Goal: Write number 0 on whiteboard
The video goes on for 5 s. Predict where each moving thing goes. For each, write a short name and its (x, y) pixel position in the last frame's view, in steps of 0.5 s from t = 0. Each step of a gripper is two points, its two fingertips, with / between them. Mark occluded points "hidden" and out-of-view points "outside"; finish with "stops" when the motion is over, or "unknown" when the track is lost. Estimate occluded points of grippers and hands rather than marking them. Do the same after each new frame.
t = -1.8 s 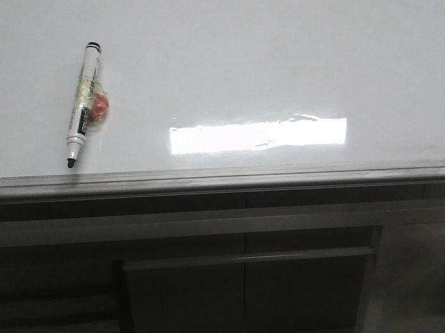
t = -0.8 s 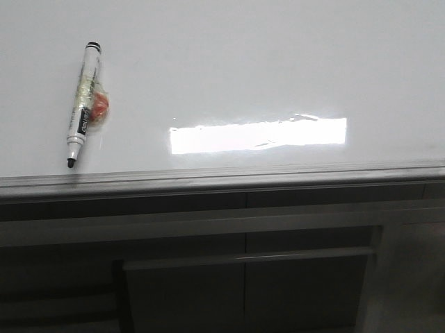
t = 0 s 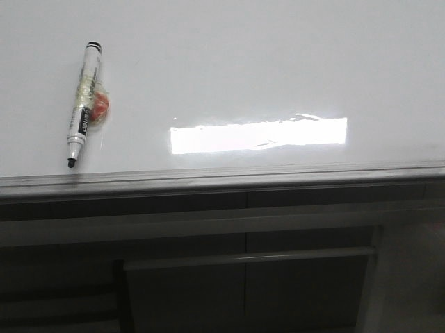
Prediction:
whiteboard marker with taped red magnet: (84, 103) (79, 99) (80, 99) (81, 99) (81, 99) (86, 99) (119, 75) (154, 39) (147, 38) stops
left gripper: outside outside outside outside (96, 114)/(52, 126) (106, 143)/(72, 150) (115, 143)/(103, 134) (120, 136)/(128, 106) (101, 143)/(120, 107) (99, 145)/(119, 109) (98, 147)/(118, 111)

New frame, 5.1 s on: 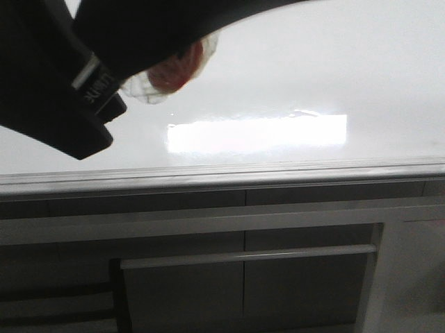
whiteboard marker with taped red magnet: (147, 38) (147, 43) (199, 40) (250, 16) (274, 0) (244, 3) (242, 25) (243, 55) (252, 87) (272, 95) (302, 82)
left gripper: (98, 147)/(118, 111) (84, 140)/(101, 105) (17, 36)/(0, 14) outside outside outside outside outside outside outside outside
right gripper: (99, 56)/(136, 47) (124, 51)/(153, 45) (184, 46)/(205, 40) outside outside outside (232, 33)/(245, 33) (231, 59)/(245, 54) (234, 91)/(250, 81) (253, 98)/(270, 87) (285, 83)/(301, 74)

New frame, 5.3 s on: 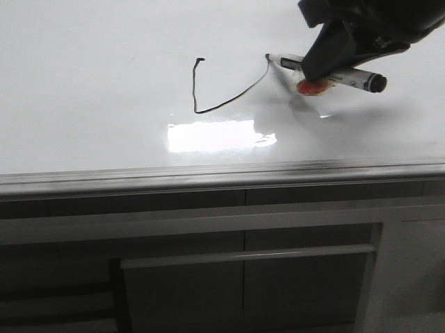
whiteboard marker with taped red magnet: (323, 73) (286, 76) (249, 89) hidden (412, 0) hidden hidden hidden hidden hidden hidden
right gripper: (307, 74)/(323, 65) (269, 77)/(286, 68) (232, 91)/(248, 80) outside outside outside outside outside outside outside outside

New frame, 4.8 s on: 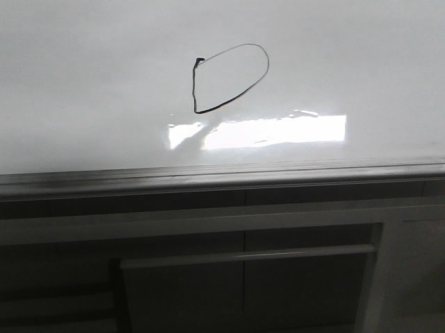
whiteboard marker with taped red magnet: hidden hidden (91, 7) (93, 5) (97, 10) (99, 15) stops
left gripper: outside outside (100, 48)/(85, 54) (102, 45)/(87, 51) (111, 42)/(83, 51) (122, 36)/(74, 51) (102, 34)/(44, 49) outside outside outside outside

